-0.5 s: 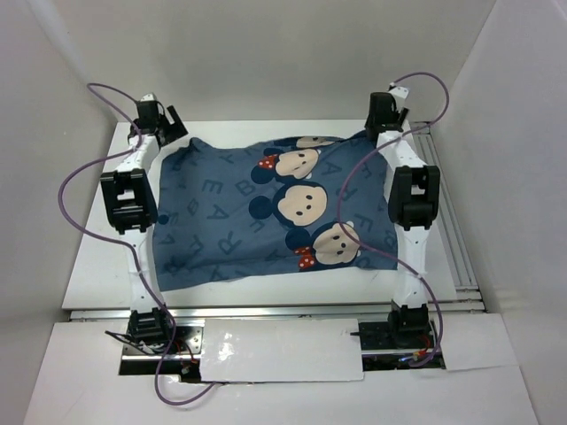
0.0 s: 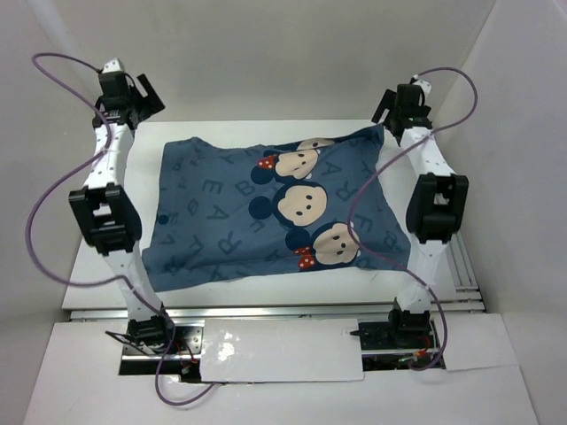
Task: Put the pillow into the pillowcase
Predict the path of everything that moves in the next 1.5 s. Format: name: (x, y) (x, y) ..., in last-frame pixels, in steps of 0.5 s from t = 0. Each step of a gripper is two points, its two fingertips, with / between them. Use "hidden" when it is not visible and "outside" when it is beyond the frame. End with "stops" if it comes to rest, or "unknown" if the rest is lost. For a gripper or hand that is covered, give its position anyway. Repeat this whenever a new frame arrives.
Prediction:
robot's left gripper: (136, 115)/(160, 102) (163, 163)/(190, 152) (185, 204)/(211, 196) (180, 213)/(207, 203)
robot's right gripper: (381, 118)/(406, 128) (382, 123)/(384, 123) (356, 126)/(361, 128) (389, 96)/(416, 110)

